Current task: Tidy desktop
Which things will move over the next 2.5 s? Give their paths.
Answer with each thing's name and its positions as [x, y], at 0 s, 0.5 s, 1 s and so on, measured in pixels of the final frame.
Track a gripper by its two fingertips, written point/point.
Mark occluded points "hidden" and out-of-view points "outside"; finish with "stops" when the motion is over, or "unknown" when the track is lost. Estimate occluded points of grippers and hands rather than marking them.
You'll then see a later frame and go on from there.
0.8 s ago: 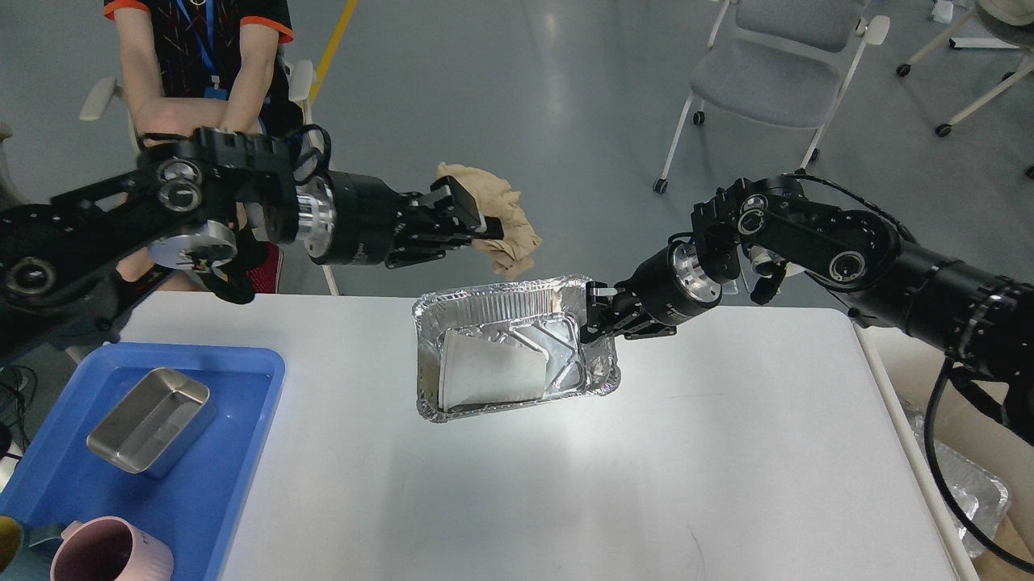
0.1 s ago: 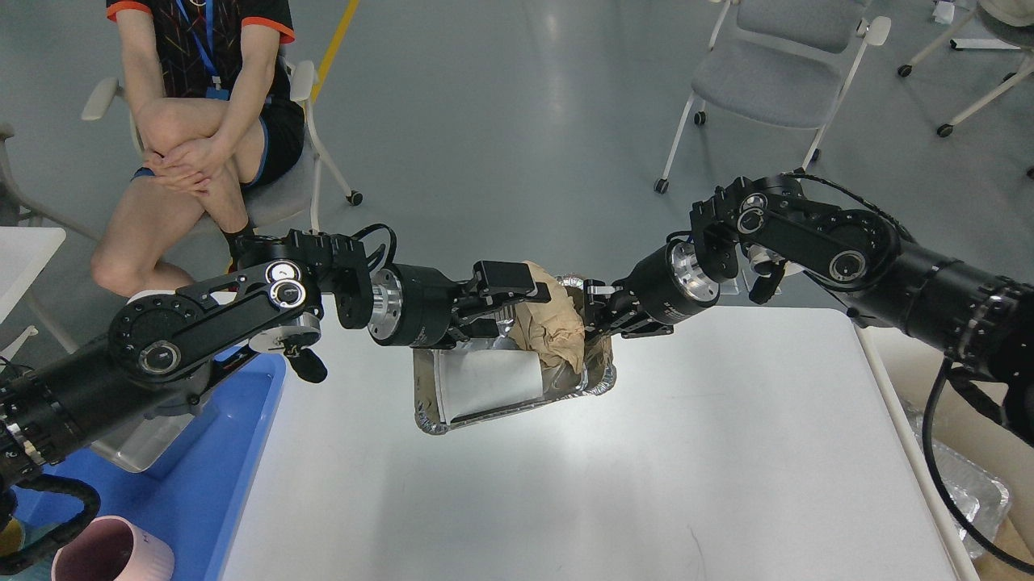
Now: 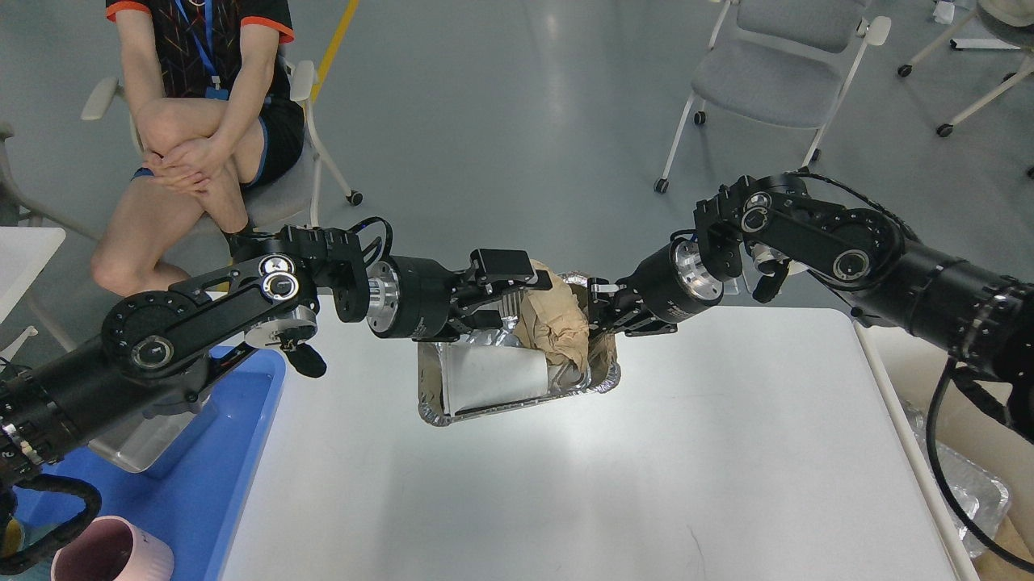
aluminium foil tray: [517, 349] [706, 323] [896, 302] [1007, 351] [990, 419] [965, 476]
crumpled brown paper: [553, 318] [742, 305] [935, 295] hidden hidden [981, 491]
white paper cup: [494, 374] [674, 338] [856, 304] [994, 348] [973, 406] [937, 457]
robot's left gripper: [548, 287]/[501, 321] [401, 94]/[424, 168] [237, 162]/[294, 210] [229, 194]/[283, 240] [231, 196]/[284, 243] [252, 195]/[305, 242]
robot's right gripper: [577, 333]/[577, 333] [690, 305]/[690, 305] [953, 336]/[953, 336] outside outside [911, 235]/[871, 288]

